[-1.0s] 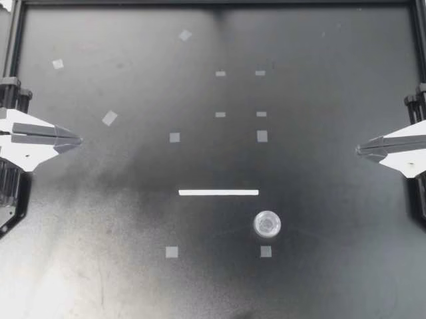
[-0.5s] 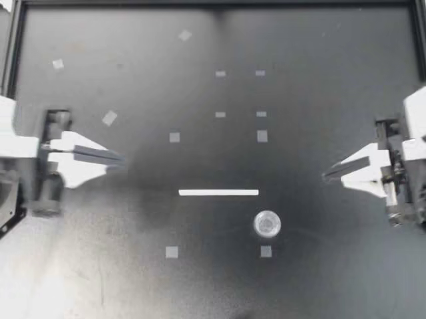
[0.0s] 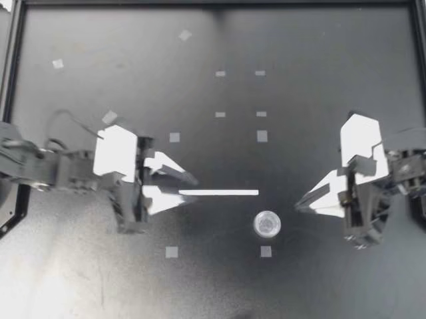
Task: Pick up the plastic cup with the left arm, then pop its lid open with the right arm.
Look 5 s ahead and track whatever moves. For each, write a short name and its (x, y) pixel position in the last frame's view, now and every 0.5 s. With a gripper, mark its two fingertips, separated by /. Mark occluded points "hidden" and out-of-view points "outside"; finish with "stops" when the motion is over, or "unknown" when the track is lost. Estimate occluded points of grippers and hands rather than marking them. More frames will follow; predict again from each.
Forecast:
clear plastic cup: (267, 225) (267, 225) (266, 225) (266, 225) (267, 227) (267, 230) (267, 230) (263, 223) (252, 205) (242, 188) (236, 179)
clear round plastic lid: (268, 223) (268, 223) (267, 223) (267, 223) (272, 227) (275, 231) (275, 231) (270, 223) (258, 205) (246, 188) (236, 170)
left gripper: (198, 183)/(198, 199) (229, 203)/(228, 227) (247, 209)/(246, 235) (259, 212)/(258, 239) (265, 212)/(264, 240) (268, 212)/(268, 241) (268, 215)/(267, 241) (263, 214)/(262, 233) (251, 196)/(251, 217) (239, 177)/(239, 201) (232, 167)/(232, 192)
right gripper: (295, 205)/(296, 208) (277, 217)/(278, 219) (275, 222)/(275, 224) (274, 223)/(275, 225) (276, 226)/(277, 228) (277, 229)/(278, 231) (277, 229)/(278, 231) (273, 223)/(275, 226) (264, 207)/(268, 215) (255, 191)/(261, 203) (254, 179)/(262, 194)

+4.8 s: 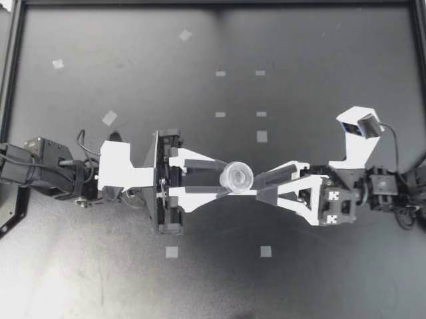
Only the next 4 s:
clear round plastic lid: (239, 177) (231, 160) (228, 153) stops
right gripper: (250, 181)/(256, 195) (260, 174)/(270, 192) (266, 171)/(276, 199) (266, 173)/(271, 210) (261, 176)/(266, 212) stops

